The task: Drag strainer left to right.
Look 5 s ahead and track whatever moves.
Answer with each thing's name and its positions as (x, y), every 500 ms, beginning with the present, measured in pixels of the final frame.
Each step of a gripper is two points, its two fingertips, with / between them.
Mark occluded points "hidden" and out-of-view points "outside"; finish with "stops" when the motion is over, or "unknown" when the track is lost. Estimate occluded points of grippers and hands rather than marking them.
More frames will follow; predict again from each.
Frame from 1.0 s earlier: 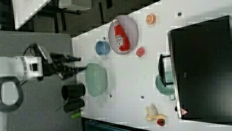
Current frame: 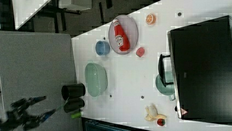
green oval strainer: (96, 80) (96, 80) (96, 80) (97, 80) (99, 80) (101, 81) (105, 81) (111, 78) (118, 76) (125, 76) (131, 76)
robot gripper: (46, 97)/(56, 110) (65, 92)/(72, 104) (85, 86)/(88, 97) (93, 81)/(95, 94) (98, 77)/(101, 91) (103, 75)/(105, 89) (107, 75)/(110, 90) (114, 71)/(116, 86) (122, 69)/(124, 85) (130, 68)/(131, 86) (137, 68)/(139, 86)

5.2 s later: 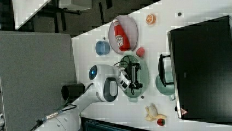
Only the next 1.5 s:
green oval strainer: (134, 76) (136, 76) (137, 76) (139, 76)
robot gripper: (140, 67)/(142, 86) (127, 67)/(130, 85) (114, 67)/(118, 84) (101, 66)/(106, 83)

